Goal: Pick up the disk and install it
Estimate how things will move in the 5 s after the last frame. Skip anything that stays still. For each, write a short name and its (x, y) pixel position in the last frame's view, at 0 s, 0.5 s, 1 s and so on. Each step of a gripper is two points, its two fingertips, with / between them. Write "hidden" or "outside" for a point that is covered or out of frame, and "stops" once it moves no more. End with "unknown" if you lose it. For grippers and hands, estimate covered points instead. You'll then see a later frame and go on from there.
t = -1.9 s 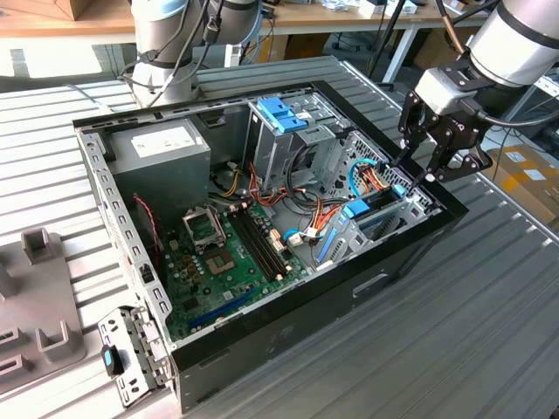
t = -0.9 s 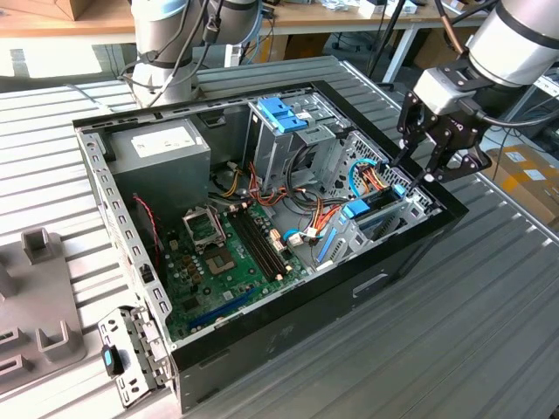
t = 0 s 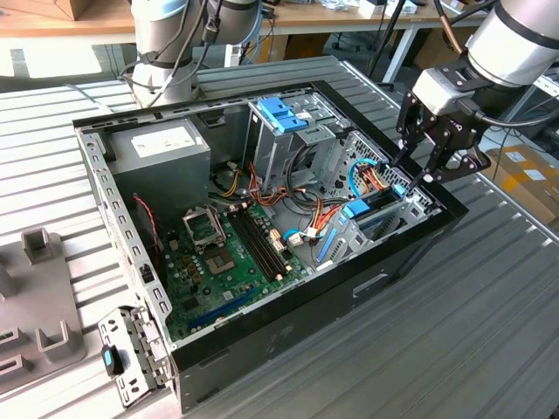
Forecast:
gripper: (401, 162)/(416, 183) (400, 162)/(416, 183) (399, 163)/(414, 183) (396, 162)/(412, 182) (393, 159)/(408, 180) (392, 158)/(408, 178) (389, 158)/(404, 179) (386, 157)/(401, 177) (384, 157)/(399, 178) stops

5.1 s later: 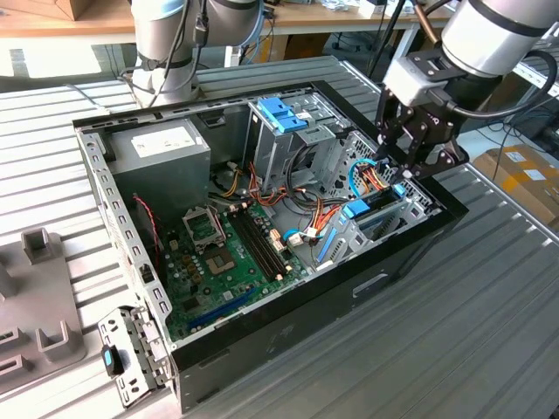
gripper: (381, 158)/(397, 179) (380, 159)/(396, 180) (380, 159)/(395, 180) (379, 159)/(395, 180) (379, 160)/(395, 181) (380, 161)/(393, 180) (384, 168)/(388, 173) (385, 169)/(387, 172) (384, 172)/(386, 176) (379, 178)/(382, 181) (371, 182)/(373, 185)

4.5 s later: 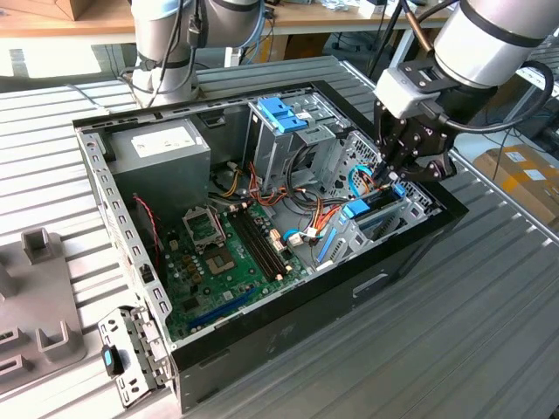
gripper: (379, 178)/(382, 181) (371, 182)/(373, 185) (370, 182)/(373, 186) (370, 182)/(373, 185) (373, 181)/(376, 185) (377, 180)/(379, 183) (380, 178)/(383, 182) (386, 176)/(388, 179) stops

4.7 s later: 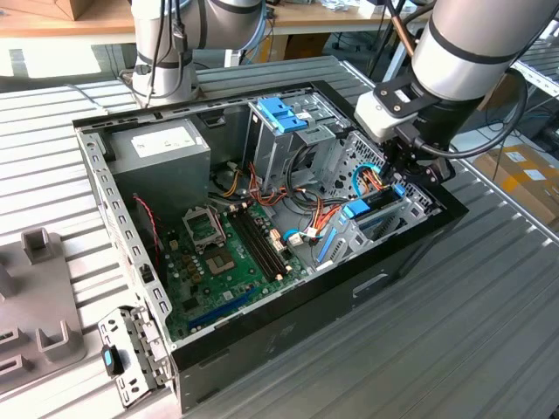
gripper: (388, 174)/(391, 178) (386, 176)/(389, 180) (385, 178)/(388, 182) (382, 182)/(385, 185) (381, 183)/(383, 187) (379, 184)/(382, 188) (378, 185)/(381, 188) stops

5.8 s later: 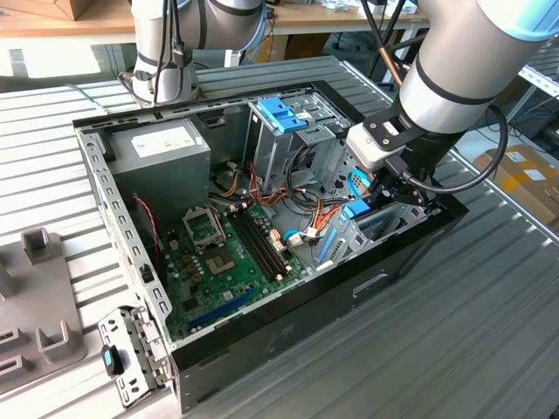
gripper: (377, 189)/(380, 193) (375, 187)/(381, 195) (377, 185)/(383, 193) (380, 179)/(386, 187) (380, 178)/(386, 186) (383, 182)/(383, 182) (383, 182)/(383, 182) (382, 183)/(382, 183) (374, 187)/(375, 187) (369, 190)/(370, 190) (364, 193)/(364, 193)

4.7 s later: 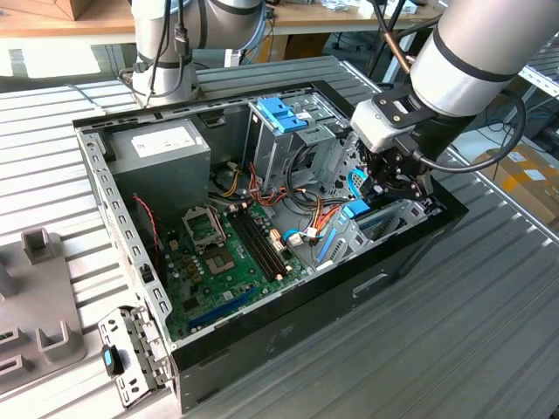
gripper: (367, 191)/(367, 191) (360, 195)/(361, 195) (355, 197)/(355, 197) (354, 198)/(355, 198) (354, 198)/(355, 198) (355, 196)/(355, 196) (357, 194)/(357, 194) (359, 190)/(359, 190) (361, 187)/(362, 187) (366, 185)/(366, 185) (369, 183)/(369, 184)

